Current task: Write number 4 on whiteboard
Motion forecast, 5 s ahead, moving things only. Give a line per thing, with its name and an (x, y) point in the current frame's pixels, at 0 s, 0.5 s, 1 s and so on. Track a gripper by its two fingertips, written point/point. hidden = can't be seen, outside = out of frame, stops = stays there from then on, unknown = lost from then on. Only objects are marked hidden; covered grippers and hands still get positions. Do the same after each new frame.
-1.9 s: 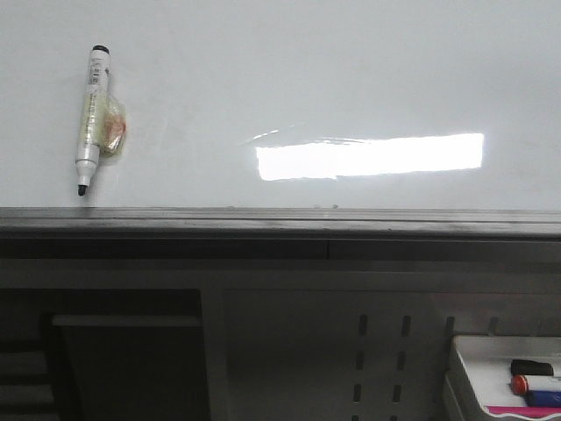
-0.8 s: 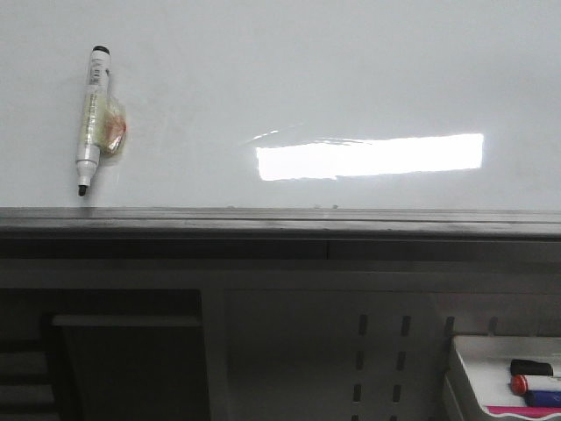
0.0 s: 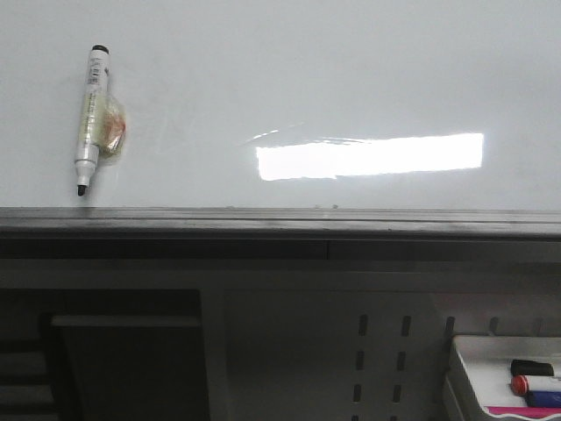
white marker with taped magnet: (96, 121) (96, 121) (96, 121) (96, 121) (96, 121) (110, 94) (145, 86) (157, 98) (170, 109) (199, 87) (239, 42)
left gripper: outside outside outside (118, 160)/(70, 114) (110, 158)/(98, 130) (107, 145)/(88, 130) (117, 146)/(98, 105) (126, 154)/(112, 109) (134, 163)/(127, 113) (108, 144)/(91, 94) (60, 106)/(21, 62)
right gripper: outside outside outside outside outside outside (364, 101)/(408, 105) (281, 98)/(326, 102) (198, 94)/(245, 99) (189, 70)/(229, 75) (229, 32)/(258, 36)

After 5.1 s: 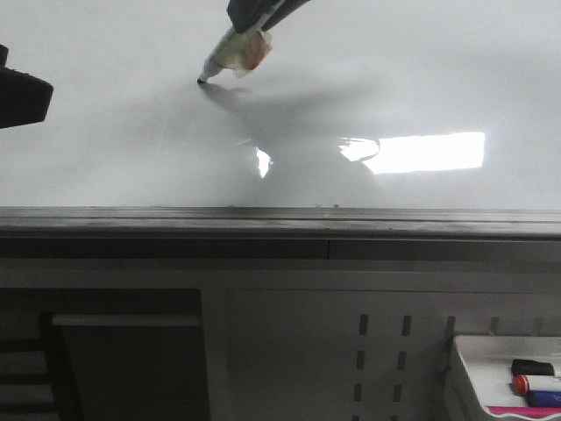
white marker with taped magnet: (247, 33) (257, 33) (267, 33) (252, 47) (200, 81) (171, 99) (153, 94) (87, 57) (102, 99) (98, 108) (94, 117)
left gripper: (50, 98)/(7, 55) (50, 99)/(7, 55) (50, 100)/(7, 55) (67, 116)/(27, 68) (110, 157)/(78, 101) (139, 171)/(112, 127) (138, 161)/(110, 127) (95, 117)/(54, 87) (108, 134)/(102, 56) (77, 78)/(63, 36) (46, 22)/(24, 17)
right gripper: (237, 25)/(264, 28) (247, 23)/(275, 27) (258, 22)/(286, 25) (240, 35)/(273, 38) (181, 69)/(223, 70) (149, 82)/(195, 83) (144, 82)/(190, 82) outside outside outside outside

